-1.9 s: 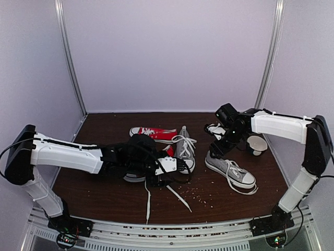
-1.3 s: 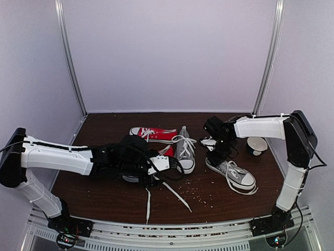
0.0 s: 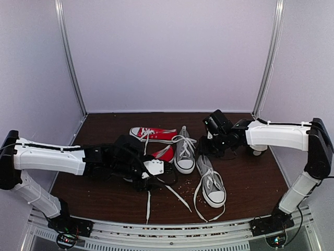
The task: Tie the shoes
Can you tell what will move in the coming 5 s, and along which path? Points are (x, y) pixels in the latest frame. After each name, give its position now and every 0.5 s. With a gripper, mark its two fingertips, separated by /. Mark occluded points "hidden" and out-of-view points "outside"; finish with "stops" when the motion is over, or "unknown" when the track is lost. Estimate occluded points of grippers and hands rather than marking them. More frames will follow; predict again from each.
grey sneaker with white laces: (211, 181) (211, 181) (211, 181) (211, 181) (211, 181) (208, 181) (204, 180) stops
robot's left gripper: (161, 168)/(161, 187) (213, 188)/(201, 203) (205, 210)/(192, 218) (195, 214)/(195, 214) (193, 173)/(193, 173) (198, 178)/(198, 178) (193, 177)/(193, 177) (185, 160)/(185, 160) (180, 157)/(180, 157) stops
robot's right gripper: (197, 151)/(206, 152) (229, 114)/(246, 111) (223, 134)/(238, 127) (223, 146)/(235, 141) (226, 178)/(236, 175) (219, 184)/(227, 182) (217, 182)/(225, 180) (218, 184)/(219, 173) (231, 210)/(224, 200) (224, 215)/(217, 209) (221, 212)/(221, 212)

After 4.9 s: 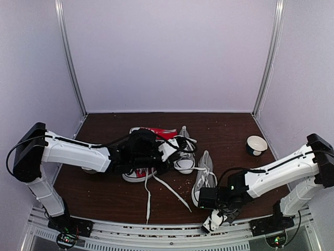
robot's left gripper: (180, 157)/(180, 157) (181, 155)/(181, 155) (194, 159)/(194, 159) (196, 158)/(196, 158) (198, 150)/(198, 150) (199, 152)/(199, 152) (199, 153)/(199, 153) (200, 159)/(200, 174) (203, 172)/(200, 185) (199, 175)/(199, 176) (201, 173)/(200, 177)
robot's right gripper: (221, 213)/(221, 213) (224, 166)/(224, 166) (202, 149)/(202, 149) (192, 155)/(197, 153) (209, 150)/(212, 148) (202, 142)/(203, 141) (202, 147)/(202, 147) (215, 149)/(215, 149) (218, 148)/(218, 148) stops

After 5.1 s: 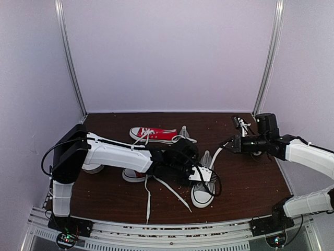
robot's left gripper: (202, 172)/(200, 180) (204, 169)/(203, 176) (203, 170)/(202, 174) (200, 171)/(200, 171) (207, 167)/(207, 172) (205, 172)/(204, 178) (203, 171)/(203, 174) (202, 172)/(202, 172) (205, 164)/(205, 164) (204, 160)/(204, 160) (205, 160)/(205, 160)
robot's right gripper: (220, 145)/(220, 145) (223, 138)/(223, 138) (223, 139)/(223, 139) (224, 141)/(224, 141) (219, 148)/(219, 148) (220, 143)/(220, 143) (221, 144)/(221, 144) (221, 144)/(221, 144) (216, 143)/(216, 143) (208, 159)/(208, 159) (205, 171)/(205, 171)

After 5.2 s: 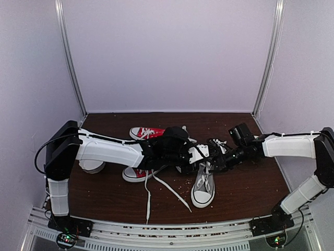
robot's left gripper: (205, 160)/(205, 160) (206, 161)/(206, 161) (206, 160)/(206, 160) (205, 159)/(205, 159) (205, 159)/(205, 159) (204, 161)/(204, 161) (206, 158)/(205, 169) (205, 167)/(200, 180) (205, 175)/(201, 182) (202, 178)/(202, 178) (204, 175)/(204, 175)
robot's right gripper: (205, 171)/(205, 171) (200, 170)/(200, 170) (201, 173)/(203, 173) (207, 166)/(212, 165) (208, 162)/(214, 161) (211, 161)/(217, 159) (210, 166)/(215, 165) (209, 167)/(214, 166) (210, 166)/(213, 165) (209, 166)/(213, 166) (209, 172)/(212, 171)

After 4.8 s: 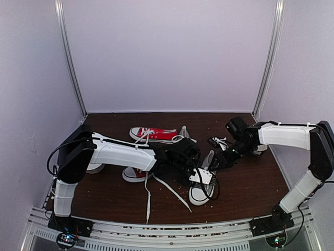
robot's left gripper: (202, 178)/(202, 178) (205, 175)/(205, 175) (206, 169)/(206, 169) (205, 170)/(205, 170) (206, 170)/(206, 170) (206, 168)/(206, 168) (206, 168)/(206, 168) (206, 168)/(206, 168) (208, 164)/(208, 164) stops
robot's right gripper: (209, 169)/(212, 169) (208, 172)/(211, 172) (206, 178)/(207, 177) (210, 168)/(210, 168) (205, 169)/(205, 169) (203, 179)/(203, 179) (205, 172)/(209, 172) (214, 158)/(219, 157) (215, 172)/(218, 170) (208, 177)/(212, 176) (207, 177)/(211, 174)

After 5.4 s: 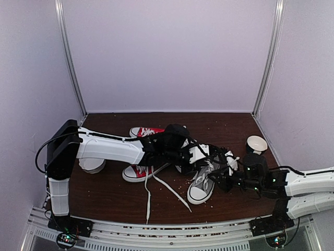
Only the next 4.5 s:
robot's left gripper: (207, 164)/(207, 164) (206, 165)/(206, 165) (206, 165)/(206, 165) (206, 165)/(206, 165) (206, 165)/(206, 165) (192, 163)/(193, 176) (188, 176)/(188, 184) (195, 177)/(194, 184) (190, 177)/(190, 177) (165, 169)/(165, 169)
robot's right gripper: (209, 175)/(212, 173) (210, 176)/(213, 173) (210, 176)/(215, 172) (209, 178)/(212, 175) (207, 175)/(207, 175) (212, 174)/(212, 174) (212, 170)/(212, 170) (212, 170)/(212, 170) (215, 169)/(215, 169) (237, 166)/(237, 166)

